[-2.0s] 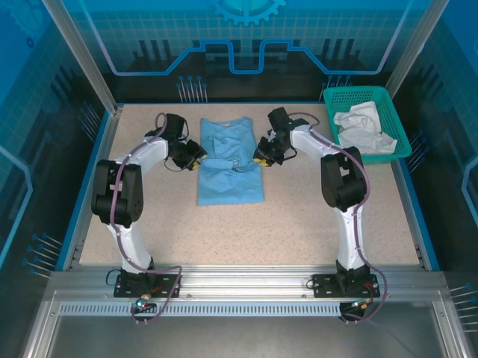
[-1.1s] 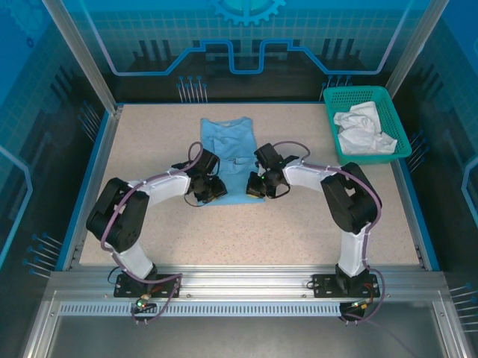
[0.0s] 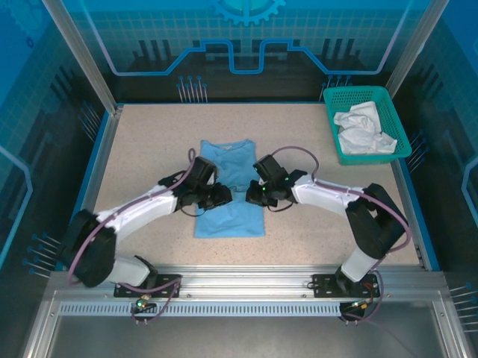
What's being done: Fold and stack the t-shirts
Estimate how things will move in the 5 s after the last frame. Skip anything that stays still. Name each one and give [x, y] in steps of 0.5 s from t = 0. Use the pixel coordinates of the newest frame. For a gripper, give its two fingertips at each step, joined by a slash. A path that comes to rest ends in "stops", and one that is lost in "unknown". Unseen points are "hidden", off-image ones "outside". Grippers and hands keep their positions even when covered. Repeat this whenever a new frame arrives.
light blue t-shirt: [229, 190] [230, 190] [230, 189] [227, 187] [218, 185] [214, 186] stops
robot's left gripper: [224, 202]/[230, 199] [226, 190]/[233, 188] [230, 181]/[239, 180] [234, 197]/[241, 196] [202, 187]/[220, 181] [191, 194]/[201, 190] [186, 221]/[195, 214] [174, 218]/[187, 208] [203, 190]/[205, 189] [179, 190]/[185, 185] [173, 186]/[188, 175]
robot's right gripper: [248, 200]/[250, 200] [254, 192]/[256, 193] [253, 192]/[256, 193] [254, 192]/[257, 194] [255, 192]/[258, 194] [221, 211]/[224, 212] [220, 231]/[224, 232] [240, 229]/[246, 231] [235, 190]/[237, 191] [234, 189]/[236, 190] [231, 185]/[242, 190]

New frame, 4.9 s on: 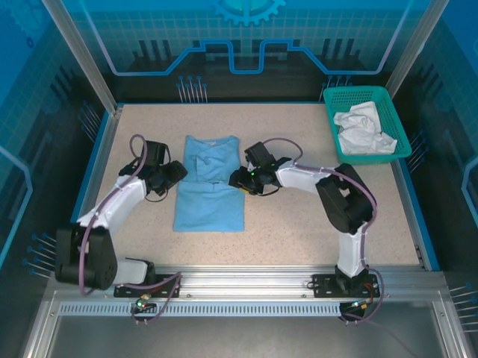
light blue t-shirt: [211, 186] [211, 186] [211, 186] [211, 186] [211, 186] [212, 185] [217, 186] [225, 188] [230, 187] [228, 171] [228, 168]
robot's left gripper: [168, 185]/[182, 174] [174, 231]/[187, 223] [173, 235]/[184, 226] [171, 233]/[179, 226] [171, 232]/[178, 226] [176, 228]/[177, 227] [193, 230]/[193, 230] [195, 249]/[195, 249] [202, 201]/[202, 201] [193, 158]/[194, 158] [181, 147]/[191, 134]
robot's right gripper: [231, 185]/[240, 189] [242, 226]/[254, 228] [239, 225]/[249, 227] [235, 224]/[244, 226] [237, 228]/[245, 229] [242, 229]/[243, 229] [254, 222]/[255, 222] [266, 246]/[266, 246] [263, 193]/[263, 193] [248, 144]/[248, 144] [258, 141]/[265, 147]

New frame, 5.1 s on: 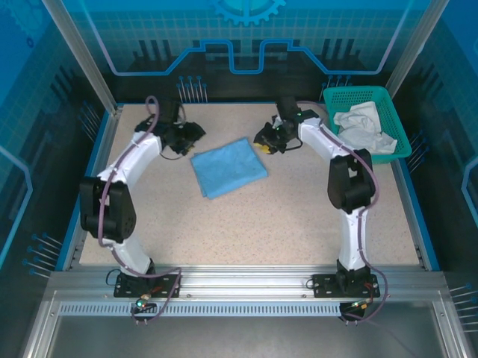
light blue t-shirt: [229, 168] [228, 180] [227, 191] [226, 198] [225, 197] [222, 195] [220, 199] [215, 204] [214, 204] [217, 205] [219, 205]
robot's left gripper: [193, 146]/[202, 137] [222, 188]/[228, 183] [205, 210]/[213, 205] [212, 172]/[218, 168] [204, 171]/[210, 167] [222, 161]/[231, 158] [214, 213]/[226, 208] [216, 217]/[218, 215] [217, 216]/[219, 215] [204, 232]/[206, 232] [181, 208]/[191, 204]
robot's right gripper: [255, 146]/[260, 149] [251, 176]/[253, 178] [239, 213]/[245, 216] [243, 173]/[245, 173] [253, 174]/[254, 175] [240, 182]/[243, 184] [242, 213]/[246, 215] [231, 227]/[231, 227] [230, 231]/[230, 231] [232, 231]/[233, 231] [241, 229]/[243, 230]

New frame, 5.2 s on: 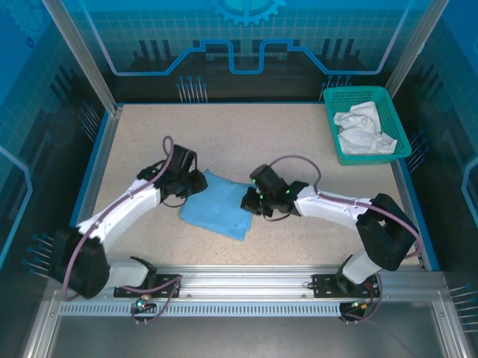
light blue t-shirt: [218, 205] [219, 205] [222, 203] [219, 199] [202, 179] [189, 167] [187, 166] [185, 164] [179, 159] [175, 155] [174, 152]
robot's left gripper: [198, 186]/[203, 184] [199, 182]/[206, 179] [197, 168]/[219, 162] [212, 207]/[237, 211] [188, 177]/[213, 178] [175, 156]/[199, 159] [184, 164]/[197, 153] [185, 179]/[195, 170] [163, 161]/[177, 157] [160, 157]/[170, 154] [174, 180]/[174, 180]
robot's right gripper: [244, 206]/[245, 207] [249, 196]/[249, 196] [253, 177]/[261, 181] [292, 191]/[306, 198] stops

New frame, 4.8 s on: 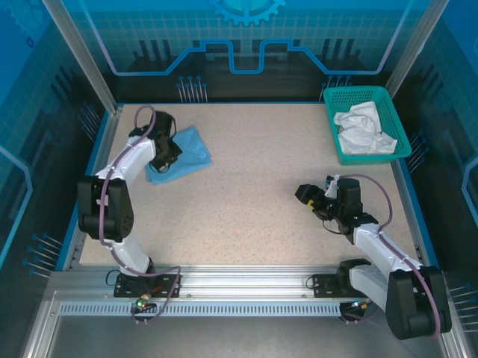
light blue t-shirt: [175, 155] [173, 148] [170, 139] [170, 139] [164, 138] [158, 138] stops
robot's left gripper: [170, 162]/[170, 162] [173, 172]/[173, 172] [154, 159]/[154, 159] [173, 134]/[174, 134] [178, 138]/[178, 138] [160, 140]/[160, 140] [163, 128]/[180, 115] [150, 163]/[174, 153] [149, 178]/[173, 171] [157, 171]/[181, 168] [157, 171]/[182, 169]
robot's right gripper: [296, 191]/[307, 201] [296, 191]/[307, 201] [296, 192]/[306, 202] [295, 192]/[306, 202] [295, 193]/[306, 203] [294, 193]/[305, 204] [291, 176]/[310, 185] [316, 175]/[345, 174] [313, 182]/[339, 179] [305, 176]/[330, 170] [304, 174]/[329, 167]

